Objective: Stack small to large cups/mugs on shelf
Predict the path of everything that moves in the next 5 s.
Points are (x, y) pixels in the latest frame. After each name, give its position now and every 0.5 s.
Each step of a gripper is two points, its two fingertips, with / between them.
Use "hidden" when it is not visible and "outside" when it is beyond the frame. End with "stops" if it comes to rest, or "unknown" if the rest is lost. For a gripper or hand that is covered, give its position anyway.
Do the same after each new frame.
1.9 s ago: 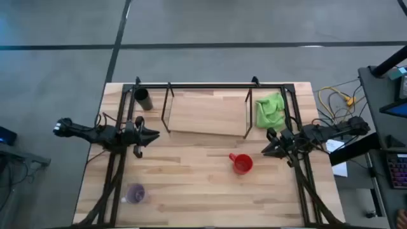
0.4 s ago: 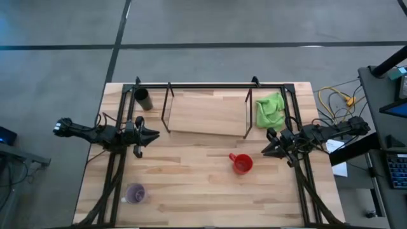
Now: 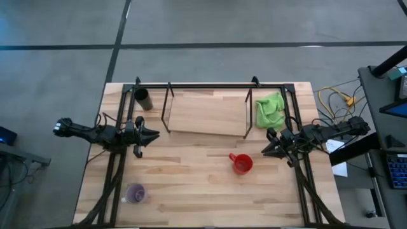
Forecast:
robot's left gripper: (160, 134)/(160, 136) (160, 134)/(160, 136) (160, 134)/(160, 136) (160, 134)/(160, 136) (157, 129)/(157, 131) (146, 114)/(146, 116) (143, 104)/(143, 106) (139, 100)/(141, 102) (136, 93)/(137, 95) (129, 86)/(134, 92) (130, 91)/(135, 96)
robot's right gripper: (264, 155)/(262, 153) (264, 155)/(262, 153) (264, 154)/(262, 153) (263, 150)/(262, 148) (265, 126)/(265, 125) (265, 125)/(265, 123) (273, 118)/(273, 116) (276, 116)/(275, 114) (270, 117)/(270, 115) (253, 120)/(253, 116) (244, 110)/(246, 104)

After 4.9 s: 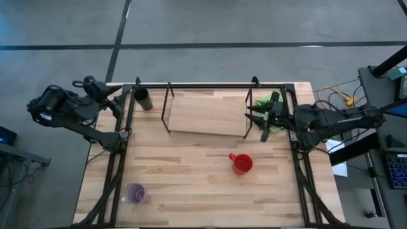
robot's left gripper: (129, 89)/(135, 94) (130, 101)/(134, 107) (134, 107)/(137, 113) (154, 101)/(157, 107) (143, 84)/(146, 89) (144, 86)/(147, 91) (144, 90)/(148, 93) (146, 91)/(149, 95) (147, 93)/(151, 96) (148, 94)/(148, 94) (147, 95)/(147, 95)
robot's right gripper: (245, 113)/(247, 108) (241, 101)/(243, 95) (231, 99)/(233, 93) (228, 100)/(231, 95) (231, 103)/(233, 97) (232, 96)/(235, 92) stops

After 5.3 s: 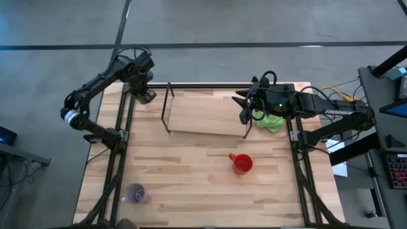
black tumbler cup: (141, 93) (151, 84) (161, 76) (175, 90) (180, 99) (178, 103) (180, 107) stops
robot's left gripper: (144, 93)/(144, 93) (139, 75)/(139, 75) (152, 75)/(152, 75) (166, 92)/(166, 92) (176, 102)/(176, 102) (176, 105)/(176, 105) (179, 109)/(179, 109) (180, 111)/(180, 111) (181, 112)/(181, 112) (182, 111)/(182, 112) (184, 109)/(184, 112)

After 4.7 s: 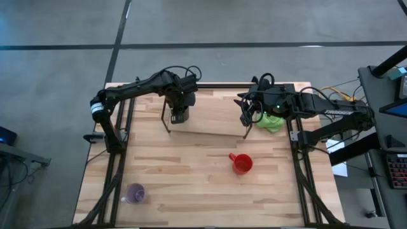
robot's left gripper: (182, 110)/(182, 113) (184, 108)/(185, 112) (183, 106)/(183, 110) (179, 114)/(180, 118) (174, 138)/(176, 141) (161, 166)/(164, 168) (146, 204)/(151, 205) (141, 201)/(146, 202) (143, 200)/(147, 201) stops

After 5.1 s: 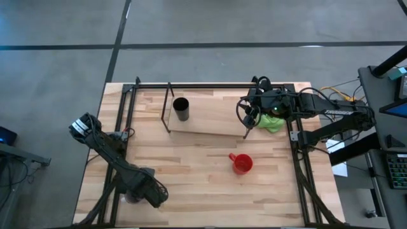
purple mug: (134, 194) (144, 179) (154, 164) (169, 148) (197, 132) (201, 121) (204, 118) (203, 114) (203, 111) stops
robot's left gripper: (144, 198)/(146, 199) (146, 198)/(147, 198) (154, 182)/(155, 182) (174, 154)/(174, 154) (198, 140)/(198, 140) (199, 127)/(199, 127) (198, 123)/(198, 123) (198, 116)/(198, 116) stops

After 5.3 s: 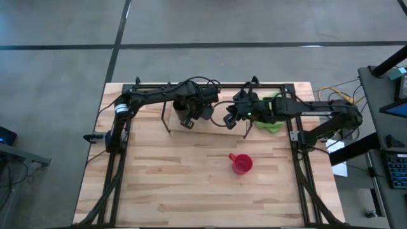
robot's right gripper: (227, 109)/(228, 108) (224, 115)/(224, 115) (219, 120)/(219, 120) (220, 120)/(220, 120) (214, 118)/(214, 118) (213, 116)/(213, 116) (213, 116)/(213, 116) (214, 117)/(214, 117) (217, 113)/(217, 113) (220, 106)/(220, 106) (225, 98)/(225, 98)

